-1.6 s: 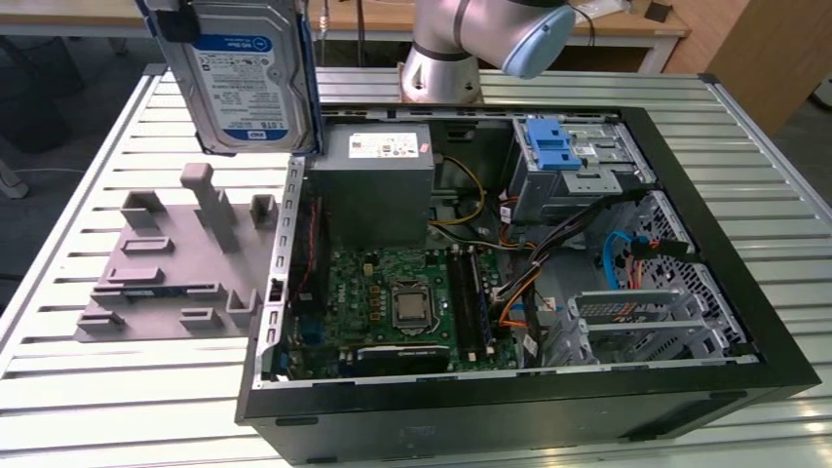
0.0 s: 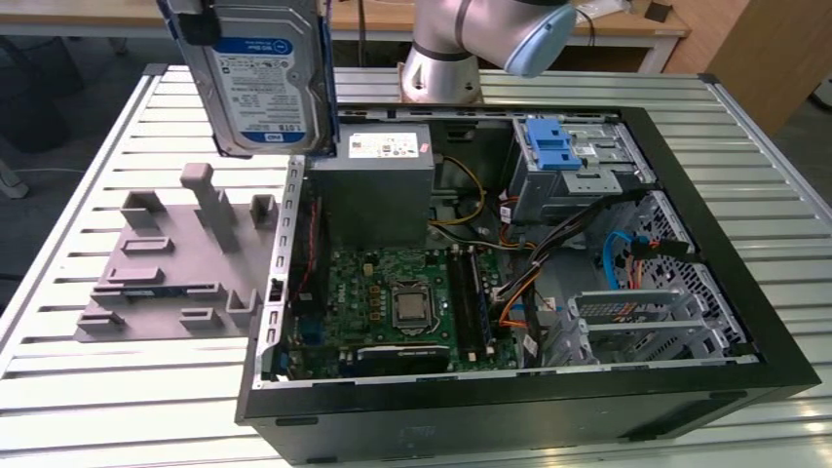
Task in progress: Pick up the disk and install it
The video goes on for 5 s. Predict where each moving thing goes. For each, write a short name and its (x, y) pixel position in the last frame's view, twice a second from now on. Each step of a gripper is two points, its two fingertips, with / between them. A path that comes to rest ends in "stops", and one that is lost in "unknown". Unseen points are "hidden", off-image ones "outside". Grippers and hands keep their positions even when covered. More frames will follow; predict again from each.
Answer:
hard disk in blue caddy: (260, 74) (267, 75) (273, 76) (280, 77) (286, 78) (293, 79) (299, 80) (306, 81) (312, 81) (318, 82) (325, 83)
gripper: (221, 31)/(213, 49) (227, 32)/(219, 50) (234, 33)/(226, 51) (243, 34)/(236, 52) (249, 35)/(243, 53) (256, 36)/(249, 54) (262, 37)/(256, 55) (268, 37)/(262, 56) (274, 38)/(268, 56) (281, 39)/(275, 57) (287, 40)/(282, 58)

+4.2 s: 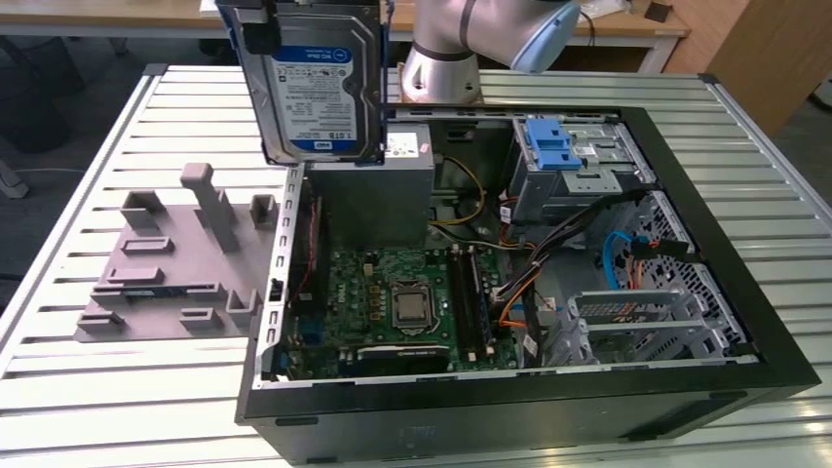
hard disk in blue caddy: (315, 81) (321, 82) (328, 83) (335, 83) (343, 84) (350, 85) (358, 85) (366, 85) (374, 85) (382, 85) (388, 85)
gripper: (277, 38)/(271, 57) (283, 39)/(278, 58) (290, 40)/(285, 59) (297, 41)/(293, 60) (304, 42)/(300, 61) (312, 43)/(308, 62) (319, 44)/(316, 63) (327, 44)/(324, 63) (336, 44)/(334, 63) (345, 44)/(343, 63) (350, 45)/(349, 64)

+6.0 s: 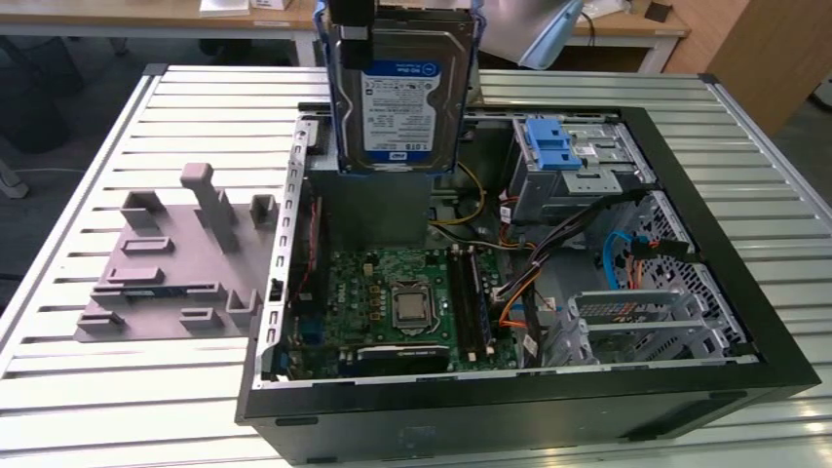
hard disk in blue caddy: (398, 88) (408, 88) (419, 88) (430, 87) (439, 87) (443, 89) (447, 91) (451, 92) (456, 92) (466, 93) (480, 93)
gripper: (362, 52)/(361, 70) (381, 52)/(381, 70) (395, 52)/(396, 71) (403, 52)/(405, 71) (405, 49)/(406, 68) (405, 47)/(406, 66) (410, 50)/(411, 69) (414, 53)/(416, 72) (417, 54)/(419, 73) (428, 54)/(430, 73) (444, 54)/(447, 73)

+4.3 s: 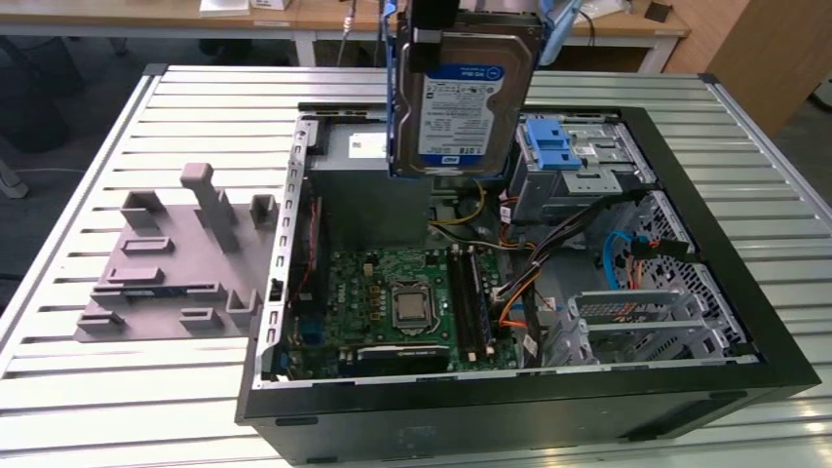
hard disk in blue caddy: (460, 92) (474, 93) (485, 94) (492, 95) (499, 96) (506, 97) (509, 104) (513, 112) (516, 120) (519, 127) (521, 133)
gripper: (422, 54)/(425, 73) (438, 54)/(441, 73) (450, 54)/(453, 73) (463, 54)/(468, 73) (469, 55)/(474, 74) (470, 57)/(475, 77) (472, 63)/(477, 82) (474, 71)/(480, 92) (476, 79)/(482, 100) (479, 86)/(484, 109) (480, 91)/(486, 114)

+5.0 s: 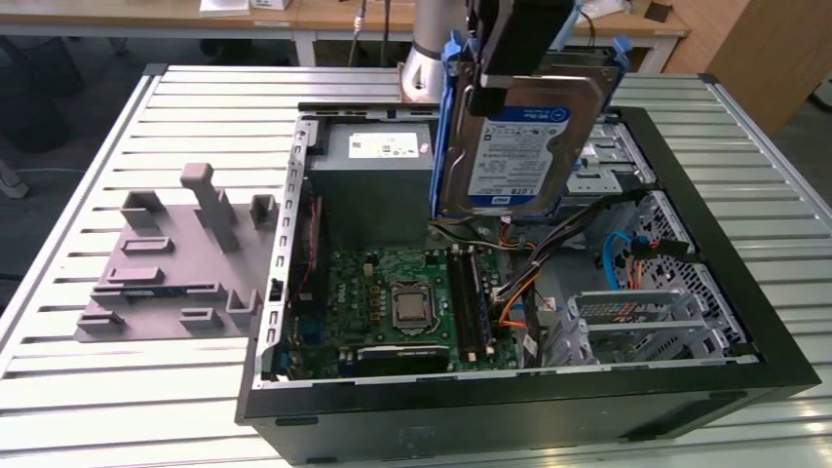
hard disk in blue caddy: (521, 133) (524, 139) (527, 146) (531, 152) (534, 158) (540, 162) (545, 166) (547, 175) (549, 181) (553, 186) (560, 189)
gripper: (480, 91)/(486, 114) (481, 94)/(487, 118) (482, 100)/(488, 124) (484, 109)/(491, 134) (488, 117)/(495, 142) (494, 119)/(501, 145) (498, 123)/(506, 149) (500, 132)/(508, 159) (502, 139)/(510, 167) (505, 144)/(513, 172) (513, 145)/(522, 174)

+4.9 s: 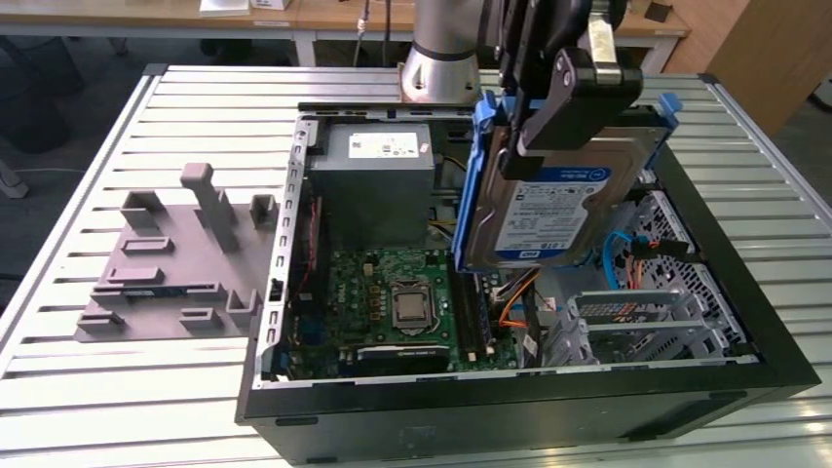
hard disk in blue caddy: (559, 189) (566, 190) (571, 195) (576, 203) (585, 206) (589, 212) (593, 217) (600, 219) (609, 220) (619, 220) (629, 221)
gripper: (511, 145)/(520, 174) (520, 146)/(529, 175) (521, 153)/(530, 182) (528, 161)/(538, 191) (538, 164)/(549, 194) (539, 171)/(550, 201) (543, 177)/(554, 208) (551, 180)/(563, 211) (561, 181)/(573, 212) (569, 181)/(582, 212) (581, 182)/(594, 212)

